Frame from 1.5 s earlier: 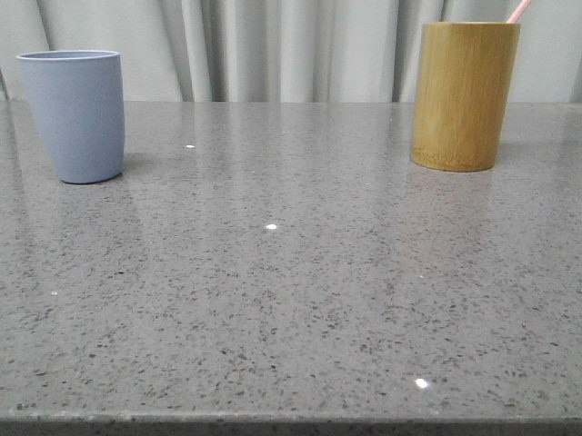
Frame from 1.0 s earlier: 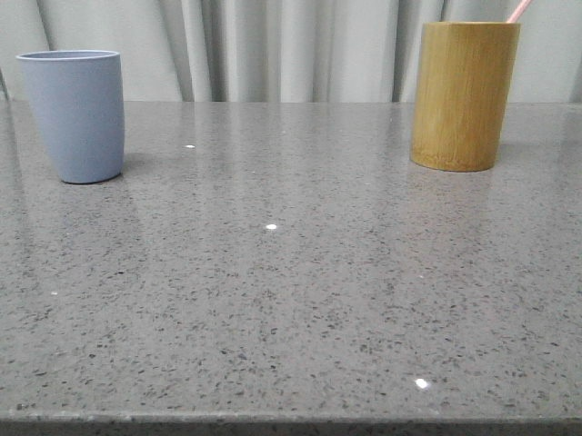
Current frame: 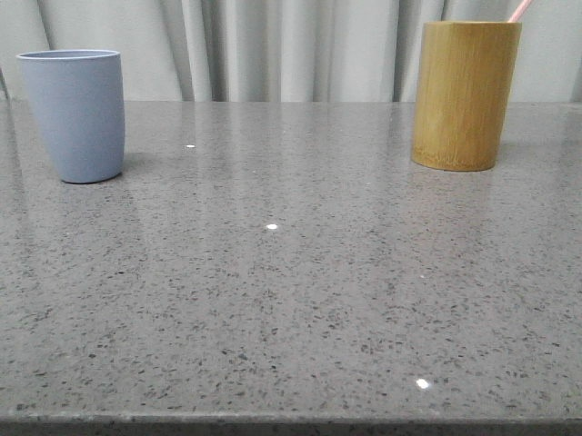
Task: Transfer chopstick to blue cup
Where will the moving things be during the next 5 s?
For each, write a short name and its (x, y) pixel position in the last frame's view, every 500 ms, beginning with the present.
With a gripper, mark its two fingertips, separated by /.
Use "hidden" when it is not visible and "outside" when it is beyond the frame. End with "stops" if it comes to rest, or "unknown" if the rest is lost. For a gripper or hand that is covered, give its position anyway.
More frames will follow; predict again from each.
blue cup: (77, 115) (77, 115) (77, 115) (77, 115) (77, 115) (77, 115) (77, 115) (70, 110) (186, 42) (277, 80) (293, 105)
black gripper: outside outside outside outside outside outside (2, 69)/(76, 69) (25, 75)/(42, 69) outside (238, 44)/(253, 38) (257, 72)/(271, 66)

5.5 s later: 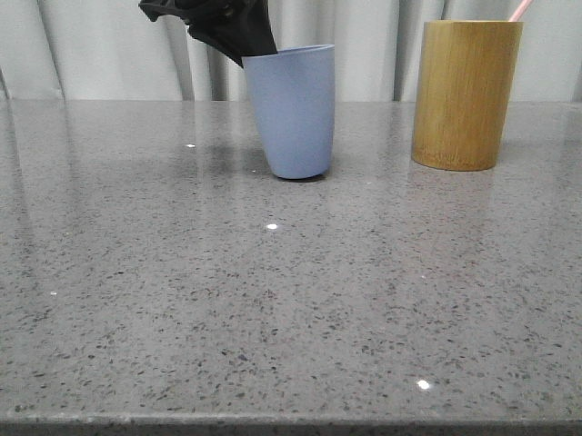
black gripper: (258, 76)/(272, 71) (233, 74)/(304, 69) outside outside outside outside outside outside outside outside outside

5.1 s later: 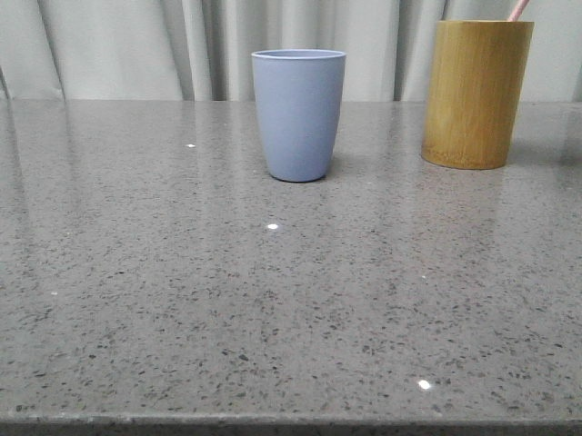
pink chopstick: (506, 31) (504, 5) hidden hidden hidden (336, 53) stops

